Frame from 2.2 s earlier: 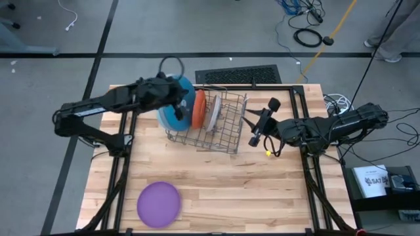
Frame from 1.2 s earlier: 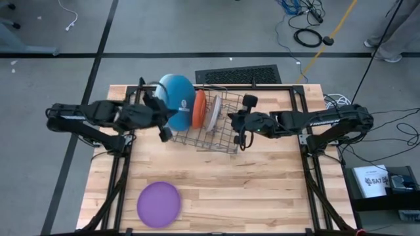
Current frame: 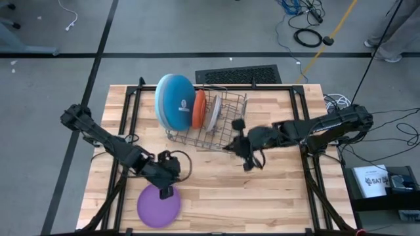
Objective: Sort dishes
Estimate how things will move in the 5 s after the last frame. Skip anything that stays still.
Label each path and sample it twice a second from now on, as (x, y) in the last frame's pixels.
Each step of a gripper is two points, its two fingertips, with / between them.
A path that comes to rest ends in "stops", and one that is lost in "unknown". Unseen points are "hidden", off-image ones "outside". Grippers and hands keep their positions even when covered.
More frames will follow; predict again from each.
purple plate: (159, 205) (159, 205) (158, 205) (179, 192) (199, 180) (203, 177) stops
wire dish rack: (207, 121) (207, 121) (207, 121) (207, 121) (207, 121) (207, 121) (207, 121) (209, 121) (215, 121) (222, 123) (222, 123)
blue plate with logo: (179, 103) (179, 103) (179, 103) (179, 103) (179, 103) (179, 103) (179, 103) (181, 105) (187, 112) (195, 115) (195, 115)
light blue plate: (171, 102) (171, 102) (171, 102) (171, 102) (171, 102) (171, 102) (171, 102) (173, 104) (178, 111) (184, 114) (184, 114)
large blue-gray plate: (175, 103) (175, 103) (175, 103) (175, 103) (175, 103) (175, 103) (175, 103) (177, 105) (182, 112) (188, 115) (188, 115)
orange plate: (199, 109) (199, 109) (199, 109) (199, 109) (199, 109) (199, 109) (199, 109) (201, 111) (207, 114) (213, 117) (213, 117)
small gray plate: (213, 113) (213, 113) (213, 113) (213, 113) (213, 113) (213, 113) (213, 113) (215, 114) (221, 116) (226, 118) (226, 118)
robot's left gripper: (179, 177)/(179, 181) (157, 186)/(158, 189) (166, 202)/(166, 205) (183, 192)/(183, 195) (209, 178)/(209, 182) (200, 161)/(201, 165) (186, 143)/(187, 147) stops
robot's right gripper: (223, 148)/(223, 148) (218, 162)/(218, 162) (218, 165)/(218, 165) (220, 164)/(220, 164) (226, 169)/(226, 169) (226, 179)/(224, 173) (217, 154)/(217, 148) (220, 148)/(221, 145) (234, 149)/(234, 149) (241, 150)/(241, 149) (235, 158)/(235, 151)

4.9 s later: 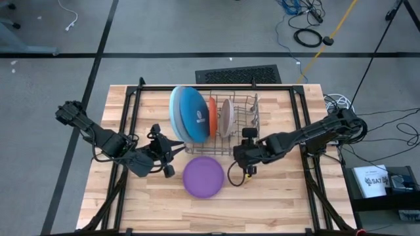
purple plate: (203, 177) (203, 177) (203, 177) (203, 177) (208, 171) (214, 165) (225, 145) (235, 130) (235, 137) (236, 141) (237, 142)
robot's left gripper: (184, 143)/(186, 147) (184, 142)/(186, 147) (184, 143)/(186, 147) (184, 143)/(186, 147) (184, 143)/(186, 147) (185, 143)/(186, 147) (192, 149)/(193, 154) (196, 145)/(197, 150) (202, 133)/(203, 140) (223, 134)/(223, 147) (231, 127)/(231, 138)
robot's right gripper: (239, 153)/(239, 148) (227, 179)/(224, 173) (223, 191)/(220, 185) (221, 188)/(218, 184) (222, 189)/(222, 189) (224, 191)/(224, 191) (249, 161)/(249, 161) (235, 147)/(235, 147) (247, 154)/(247, 154) (255, 159)/(255, 159) (257, 161)/(257, 161)

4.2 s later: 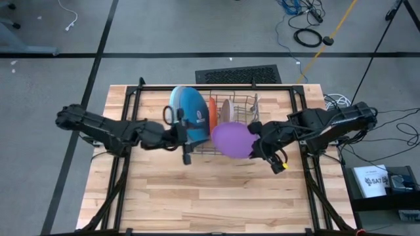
purple plate: (236, 140) (236, 141) (237, 143) (238, 144) (238, 144) (238, 145) (237, 146) (234, 150) (232, 118) (229, 91) (226, 87)
robot's left gripper: (208, 127)/(210, 139) (230, 128)/(230, 140) (229, 129)/(228, 140) (227, 139)/(224, 149) (224, 148)/(221, 157) (224, 152)/(222, 159) (222, 158)/(222, 159) (221, 161)/(221, 162) (235, 136)/(235, 137) (224, 106)/(224, 106) (220, 102)/(220, 102)
robot's right gripper: (249, 158)/(249, 158) (256, 160)/(256, 160) (257, 161)/(257, 161) (255, 160)/(255, 160) (254, 161)/(254, 161) (253, 160)/(252, 160) (252, 161)/(252, 161) (248, 148)/(245, 139) (249, 117)/(251, 106) (259, 109)/(260, 104) (239, 119)/(239, 119)

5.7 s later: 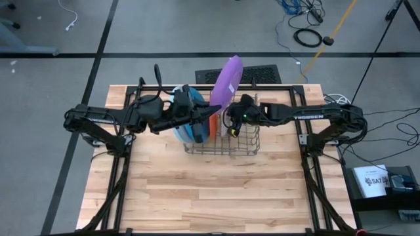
purple plate: (226, 85) (226, 85) (225, 84) (225, 82) (229, 77) (230, 70) (228, 68) (227, 66) (234, 74) (234, 75) (235, 78)
robot's left gripper: (221, 104)/(221, 104) (221, 104)/(221, 104) (221, 102)/(221, 103) (220, 96)/(220, 96) (224, 79)/(224, 79) (226, 75)/(227, 75) (227, 75)/(227, 75) (229, 79)/(229, 79) (232, 85)/(232, 85) (231, 84)/(231, 84) (231, 88)/(231, 88)
robot's right gripper: (227, 115)/(227, 115) (220, 116)/(220, 116) (224, 113)/(226, 108) (232, 115)/(234, 109) (235, 107)/(241, 99) (236, 99)/(243, 93) (239, 91)/(244, 87) (241, 89)/(241, 89) (240, 100)/(240, 100) (238, 122)/(242, 118) (240, 110)/(249, 101)

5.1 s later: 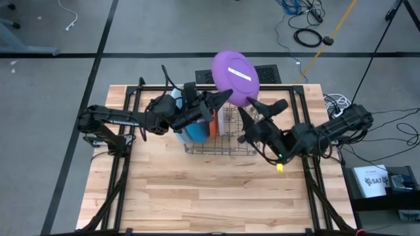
purple plate: (236, 79) (234, 82) (230, 87) (222, 77) (220, 79) (218, 80) (217, 81) (216, 81) (216, 85) (226, 98) (230, 113)
robot's left gripper: (232, 90)/(232, 90) (234, 98)/(235, 98) (232, 106)/(232, 106) (223, 100)/(223, 100) (214, 103)/(214, 103) (214, 105)/(214, 106) (214, 105)/(214, 106) (214, 106)/(214, 106) (215, 104)/(215, 104) (227, 112)/(227, 112) (232, 123)/(232, 123)
robot's right gripper: (240, 106)/(248, 98) (243, 121)/(249, 113) (251, 137)/(257, 130) (239, 123)/(239, 123) (237, 116)/(237, 116) (225, 115)/(225, 115) (218, 116)/(218, 116) (216, 116)/(216, 116) (232, 108)/(232, 108) (253, 98)/(253, 98) (256, 97)/(256, 97)

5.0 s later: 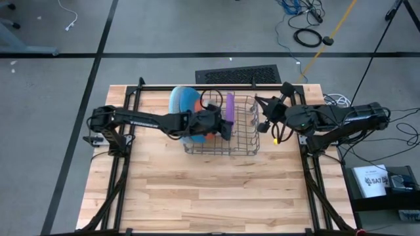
robot's left gripper: (232, 123)/(232, 123) (230, 120)/(230, 120) (232, 120)/(232, 120) (232, 123)/(232, 123) (231, 125)/(232, 125) (230, 126)/(233, 128) (231, 127)/(235, 130) (226, 128)/(231, 131) (224, 125)/(228, 128) (214, 116)/(218, 120) (180, 103)/(182, 107)

